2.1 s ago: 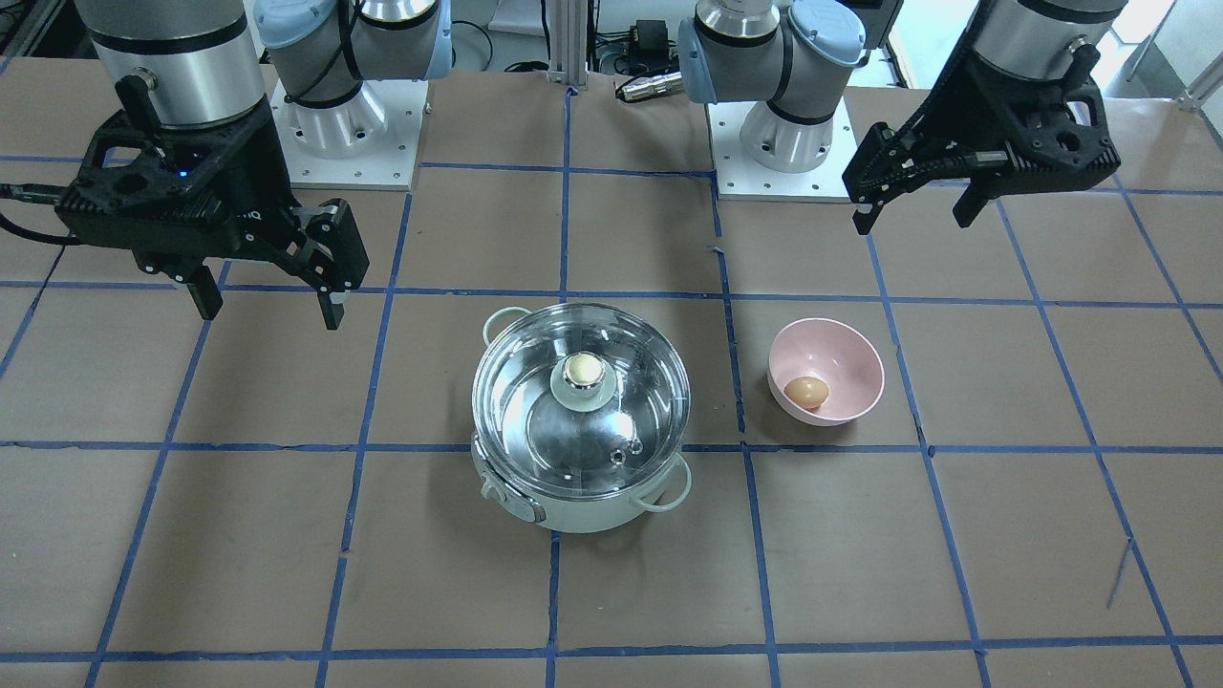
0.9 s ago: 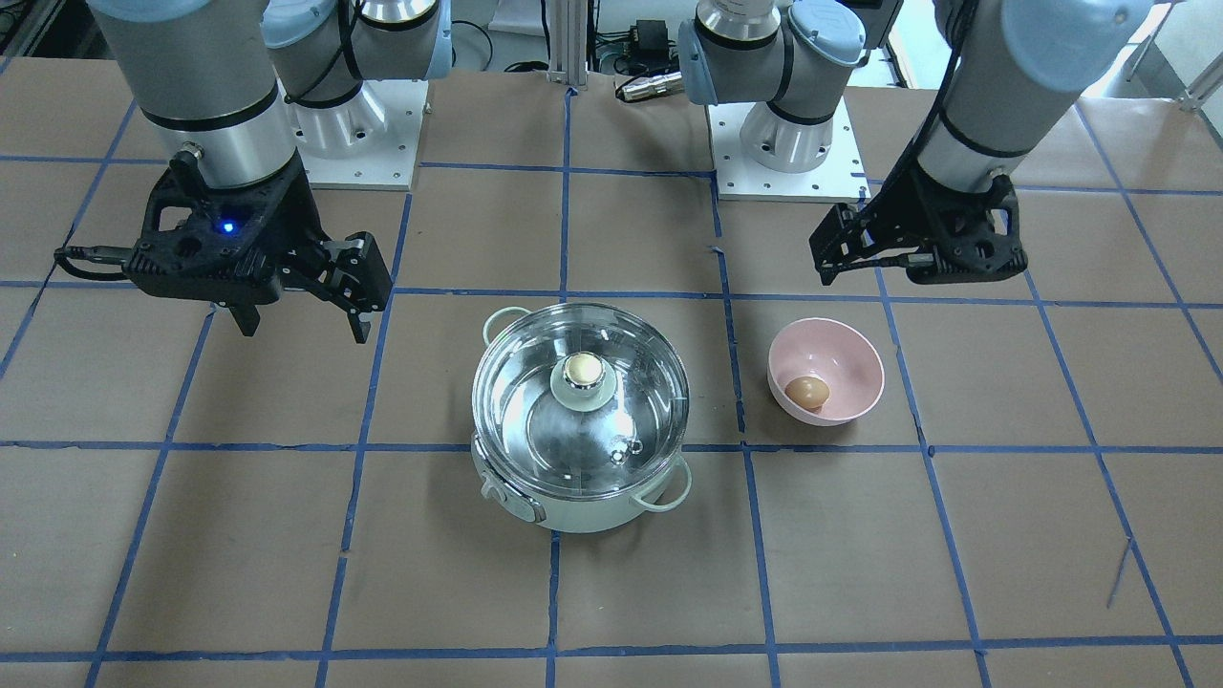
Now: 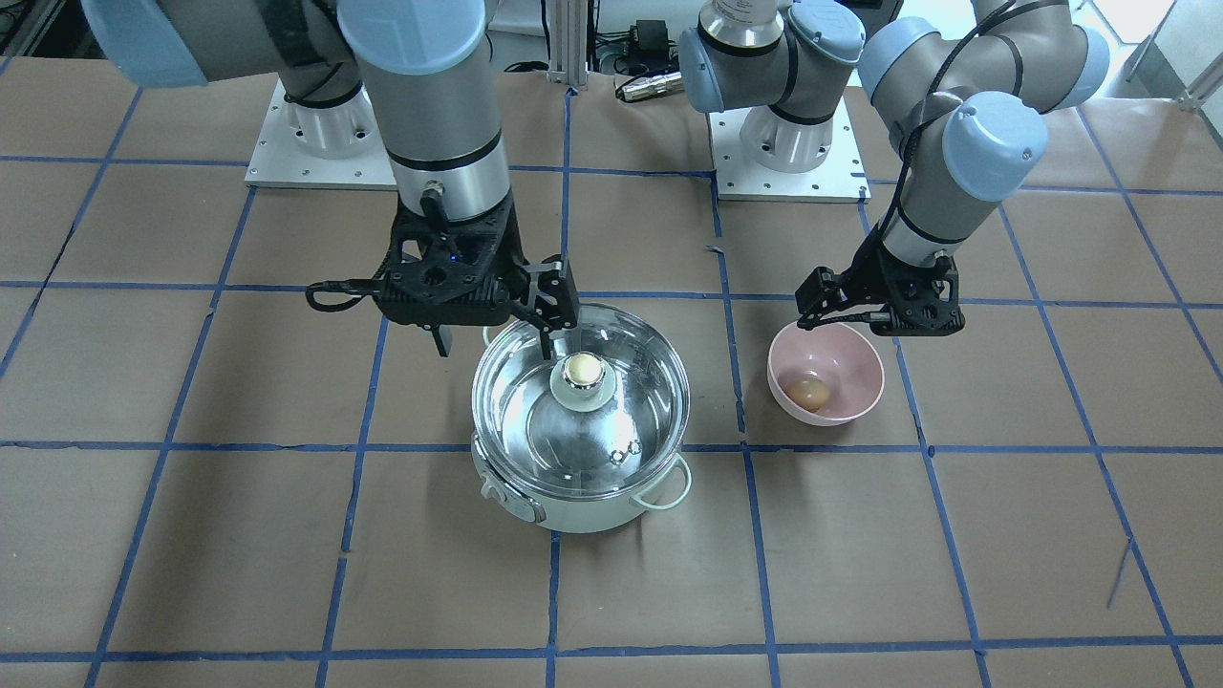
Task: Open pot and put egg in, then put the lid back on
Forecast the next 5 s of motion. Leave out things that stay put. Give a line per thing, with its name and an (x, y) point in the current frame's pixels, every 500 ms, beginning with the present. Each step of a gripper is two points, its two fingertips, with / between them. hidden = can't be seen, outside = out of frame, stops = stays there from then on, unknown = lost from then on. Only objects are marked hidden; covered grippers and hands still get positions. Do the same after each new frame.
glass pot lid: (581, 398) (581, 398) (581, 398) (581, 398) (583, 398) (584, 399) (497, 385) (395, 368) (321, 348) (288, 334) (284, 333)
robot's left gripper: (868, 337)/(802, 337) (864, 384)/(799, 375) (846, 395)/(784, 379) (839, 401)/(789, 386) (839, 403)/(791, 387) (844, 409)/(791, 381) (844, 413)/(791, 375) (840, 421)/(793, 378) (832, 426)/(789, 381) (827, 427)/(790, 387) (820, 429)/(790, 398)
robot's right gripper: (534, 365)/(436, 363) (604, 373)/(514, 367) (617, 385)/(531, 380) (618, 390)/(535, 385) (608, 392)/(546, 388) (603, 393)/(558, 391) (574, 372)/(525, 370) (435, 357)/(381, 354) (304, 320)/(247, 319) (286, 306)/(228, 304) (288, 307)/(230, 305)

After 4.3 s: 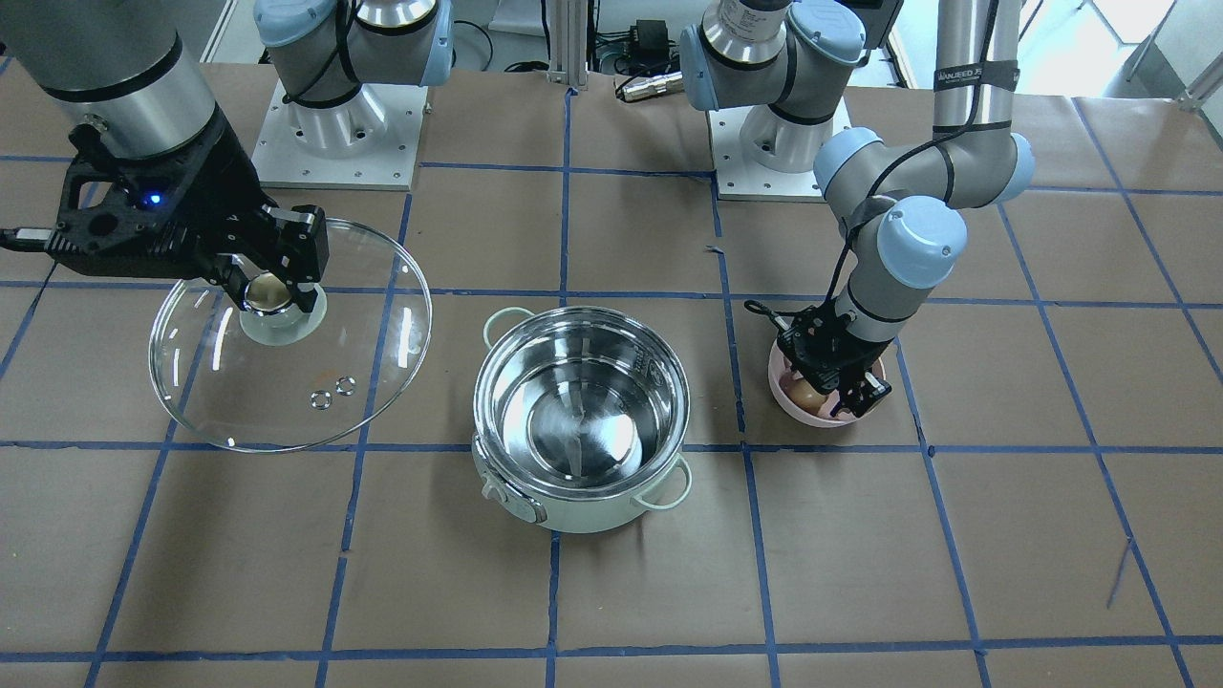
brown egg: (808, 392) (808, 392) (808, 392) (808, 392) (808, 392) (810, 392) (821, 390) (832, 388) (781, 390) (723, 394) (691, 411)
robot's left gripper: (829, 426)/(789, 384) (821, 428)/(791, 396) (819, 430)/(789, 398) (814, 430)/(781, 394) (809, 427)/(779, 397) (807, 423)/(783, 400) (819, 428)/(793, 405) (844, 418)/(813, 396) (820, 403)/(779, 386) (739, 412)/(695, 404) (677, 440)/(634, 434)

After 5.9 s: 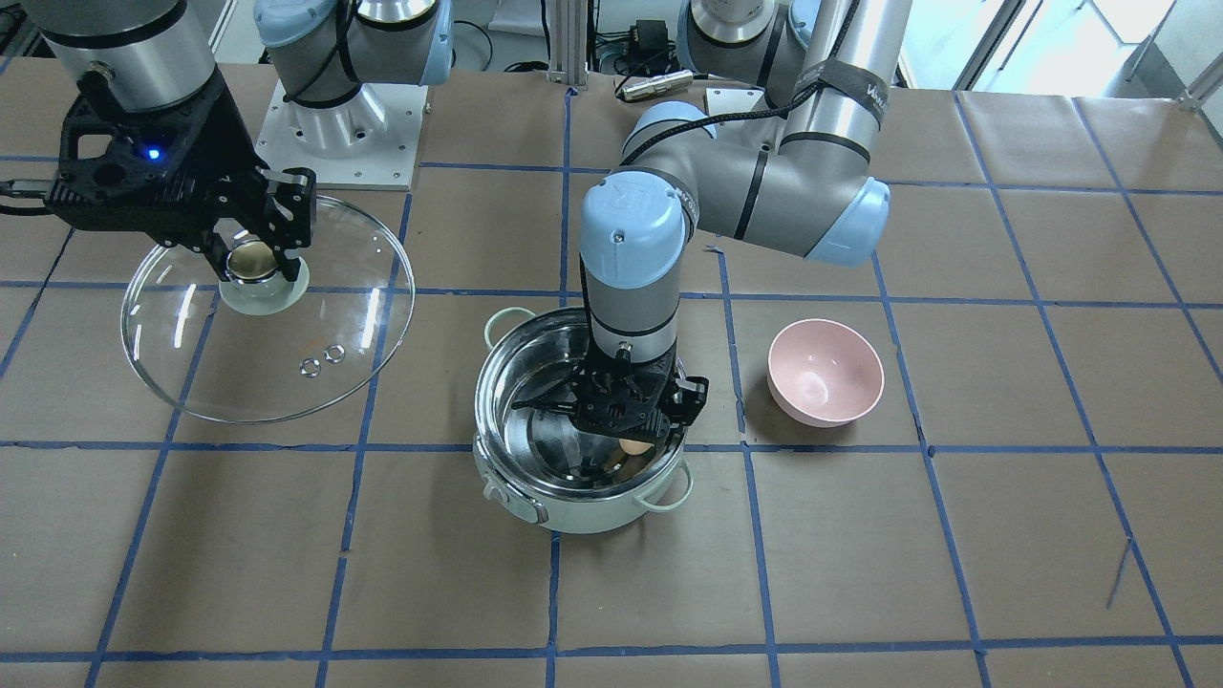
glass pot lid: (268, 308) (288, 299) (349, 310) (421, 327) (514, 371) (572, 396) (581, 397) stops
robot's left gripper: (656, 448)/(615, 442) (691, 442)/(616, 430) (819, 394)/(728, 389) (940, 275)/(852, 280) (964, 231)/(871, 239) stops
robot's right gripper: (273, 282)/(212, 281) (287, 265)/(226, 267) (324, 267)/(267, 270) (437, 307)/(383, 305) (551, 358)/(501, 357) (601, 384)/(554, 383) (612, 385)/(566, 383) (606, 387)/(560, 386) stops

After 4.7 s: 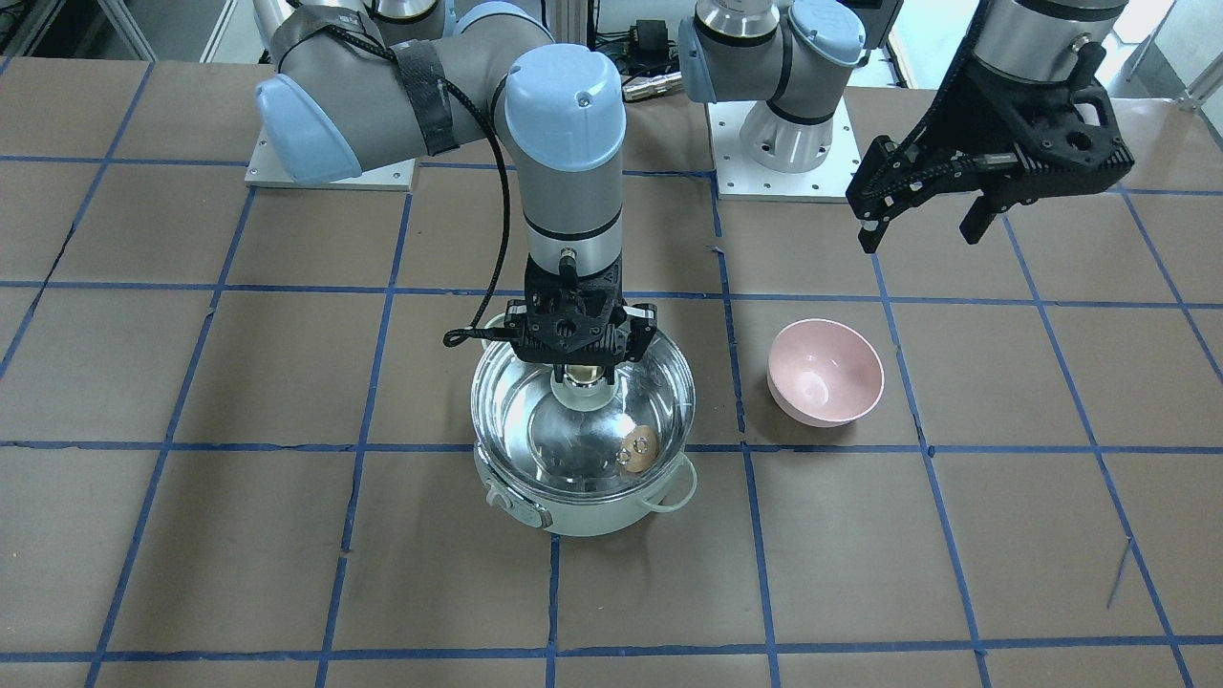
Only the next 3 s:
robot's right gripper: (602, 391)/(556, 389) (608, 393)/(550, 391) (600, 395)/(537, 393) (514, 369)/(416, 365) (370, 320)/(262, 314) (339, 290)/(229, 284) (347, 289)/(238, 284)

